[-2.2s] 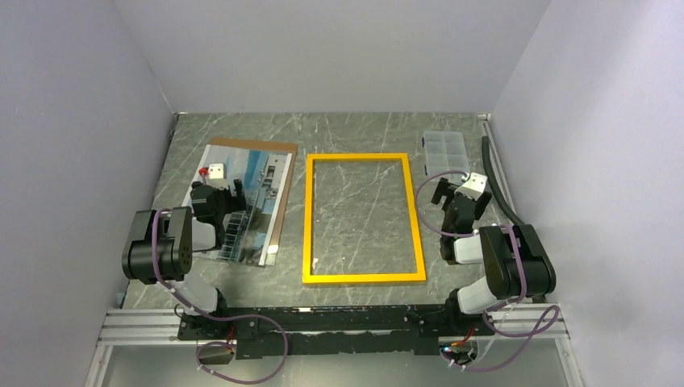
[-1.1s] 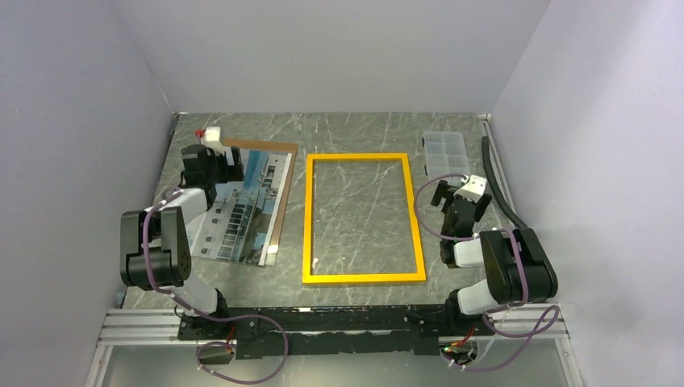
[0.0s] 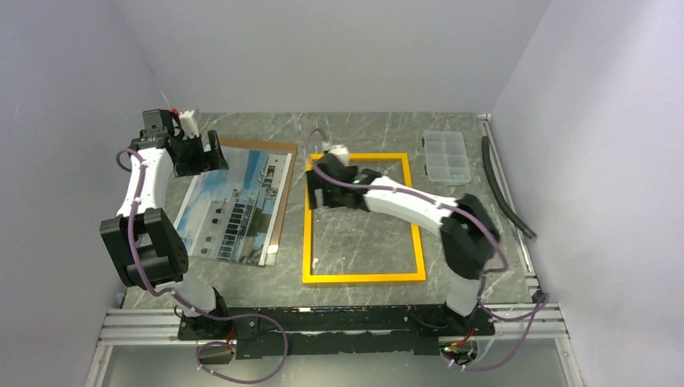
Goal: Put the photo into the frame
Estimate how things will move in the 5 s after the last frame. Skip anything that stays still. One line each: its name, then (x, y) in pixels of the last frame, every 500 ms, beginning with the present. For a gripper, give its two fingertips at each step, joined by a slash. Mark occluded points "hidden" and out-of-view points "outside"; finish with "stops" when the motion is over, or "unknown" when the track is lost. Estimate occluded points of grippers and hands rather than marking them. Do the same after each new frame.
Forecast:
yellow wooden picture frame: (361, 216) (361, 216) (361, 216) (340, 200) (318, 184) (307, 177) (305, 174) (325, 174) (339, 180) (346, 190) (353, 199)
robot's left gripper: (201, 172)/(228, 167) (200, 178)/(226, 172) (200, 181)/(226, 174) (204, 186)/(230, 181) (229, 180)/(254, 180) (242, 161)/(268, 165) (264, 159)/(289, 166) (295, 160)/(319, 172) (296, 164)/(321, 176) (269, 182)/(294, 191) (264, 195)/(285, 205)
robot's right gripper: (315, 200)/(345, 197) (298, 216)/(323, 209) (303, 218)/(313, 215) (295, 192)/(300, 192) (280, 135)/(284, 138) (276, 141)/(278, 145) (289, 133)/(294, 148) (317, 127)/(330, 145) (351, 137)/(368, 152) (386, 177)/(400, 182) (398, 199)/(405, 201)

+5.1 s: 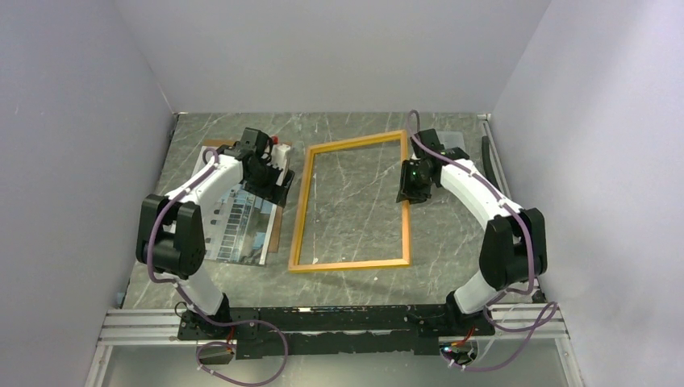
yellow wooden picture frame: (354, 201) (353, 206) (352, 211) (353, 211) (365, 209) (371, 207) stops
photo of building and sky: (230, 203) (230, 203) (230, 203) (230, 203) (230, 203) (230, 203) (230, 204) (232, 204) (235, 204) (243, 202) (245, 206)
clear plastic sheet: (234, 204) (234, 204) (234, 204) (234, 204) (234, 204) (234, 204) (235, 204) (237, 204) (240, 204) (247, 203) (248, 206)
robot's left gripper: (263, 196)/(285, 205) (261, 194)/(285, 204) (209, 177)/(236, 177) (155, 197)/(184, 190) (154, 203)/(181, 198) (164, 206)/(183, 204) (176, 206)/(183, 206) (187, 208)/(188, 208) (192, 208)/(192, 208) (199, 208)/(199, 208) (189, 219)/(192, 219)
robot's right gripper: (399, 201)/(406, 202) (405, 209)/(416, 211) (342, 190)/(367, 191) (292, 209)/(315, 201) (315, 209)/(336, 204) (274, 198)/(299, 197) (272, 225)/(295, 229) (266, 225)/(288, 231) (266, 222)/(287, 229) (266, 217)/(288, 223) (286, 240)/(310, 244)

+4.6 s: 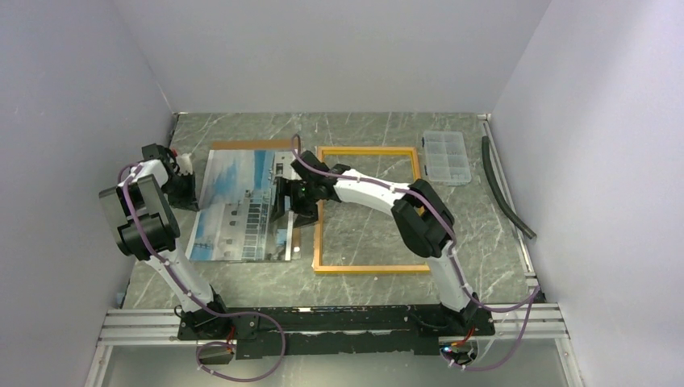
robot's left gripper: (198, 210)/(198, 210) (186, 221)/(191, 221) (186, 228)/(188, 228) (189, 227)/(189, 227) (190, 226)/(190, 226) (190, 226)/(190, 226) (190, 226)/(190, 226) (193, 226)/(193, 226) (193, 226)/(193, 226) (192, 227)/(192, 227) (179, 223)/(179, 223)
robot's right gripper: (271, 220)/(294, 226) (287, 242)/(311, 245) (286, 239)/(311, 241) (275, 239)/(300, 244) (267, 227)/(288, 236) (261, 210)/(279, 221) (273, 220)/(288, 231) (263, 200)/(270, 209) (260, 206)/(272, 215) (273, 198)/(281, 208) (279, 199)/(285, 207)

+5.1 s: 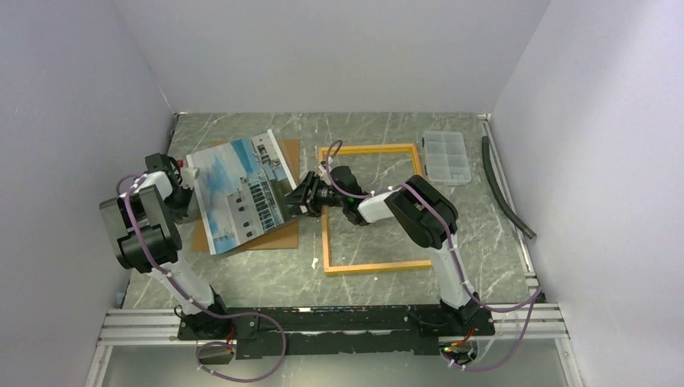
photo of building and sky: (244, 191) (241, 191) (235, 186) (236, 184) (237, 183) (243, 185) (256, 215) (281, 210) (286, 210) stops
brown backing board: (249, 193) (249, 193) (249, 193) (249, 193) (249, 193) (249, 193) (249, 193) (253, 193) (262, 193) stops
clear plastic sheet: (247, 191) (244, 191) (239, 186) (240, 184) (240, 184) (247, 185) (259, 215) (284, 211) (290, 211) stops
robot's left gripper: (180, 222)/(180, 222) (183, 220)/(183, 220) (181, 218)/(181, 218) (175, 214)/(175, 214) (178, 214)/(178, 214) (186, 218)/(188, 218) (191, 206)/(191, 206) (200, 202)/(203, 203) (212, 207)/(213, 207) stops
robot's right gripper: (281, 201)/(287, 208) (275, 207)/(286, 210) (273, 197)/(287, 201) (278, 188)/(287, 195) (289, 192)/(289, 193) (292, 193)/(292, 193) (315, 225)/(315, 225) (341, 228)/(342, 229) (336, 209)/(361, 213) (324, 181)/(342, 186) (323, 182)/(328, 185)

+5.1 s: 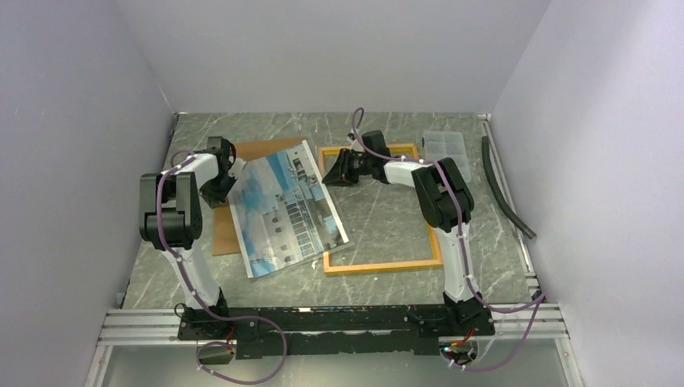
photo of building and sky: (286, 208) (284, 204) (278, 196) (265, 194) (264, 196) (264, 198) (264, 197) (264, 197) (256, 196) (241, 194) (239, 193)
brown backing board: (264, 193) (264, 193) (264, 193) (264, 193) (264, 193) (266, 193) (266, 192) (266, 192) (257, 192) (240, 191) (238, 191)
clear plastic sheet: (290, 208) (288, 204) (284, 195) (280, 191) (337, 184) (366, 192) (374, 198) (376, 203) stops
robot's left gripper: (213, 207)/(213, 207) (213, 206)/(213, 206) (200, 185)/(210, 187) (209, 211)/(215, 213) (202, 192)/(213, 196) (269, 175)/(282, 189) (295, 175)/(307, 188) (305, 180)/(317, 193) (298, 178)/(308, 192) (281, 176)/(293, 189) (305, 192)/(321, 202)
robot's right gripper: (323, 181)/(326, 183) (326, 183)/(326, 183) (322, 163)/(322, 163) (318, 158)/(318, 158) (361, 139)/(362, 139) (415, 153)/(415, 153) (424, 173)/(424, 173) (425, 176)/(425, 177) (422, 177)/(422, 177) (420, 181)/(420, 181) (426, 177)/(426, 177)

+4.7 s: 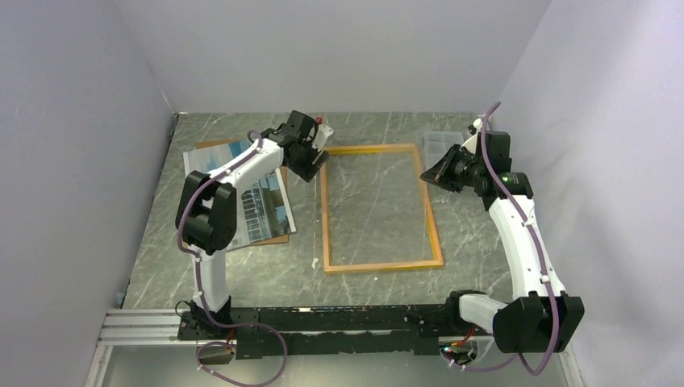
yellow wooden picture frame: (377, 206) (378, 207) (379, 208) (377, 208) (364, 210) (353, 211) stops
clear plastic sheet: (372, 204) (373, 206) (374, 209) (371, 210) (361, 212) (351, 213) (344, 226) (343, 225) (349, 207) (352, 200) (352, 199)
robot's left gripper: (295, 166)/(311, 179) (308, 198)/(325, 207) (314, 198)/(336, 205) (312, 204)/(325, 209) (309, 199)/(314, 202) (288, 190)/(302, 197) (287, 194)/(298, 199) (286, 195)/(296, 200) (273, 180)/(284, 183) (274, 181)/(283, 183) (284, 199)/(291, 201)
robot's right gripper: (423, 176)/(423, 176) (426, 177)/(426, 177) (424, 186)/(425, 186) (423, 190)/(423, 190) (404, 203)/(404, 203) (395, 204)/(398, 206) (384, 223)/(392, 230) (380, 228)/(381, 229) (383, 194)/(383, 194) (382, 186)/(382, 186) (382, 188)/(382, 188)

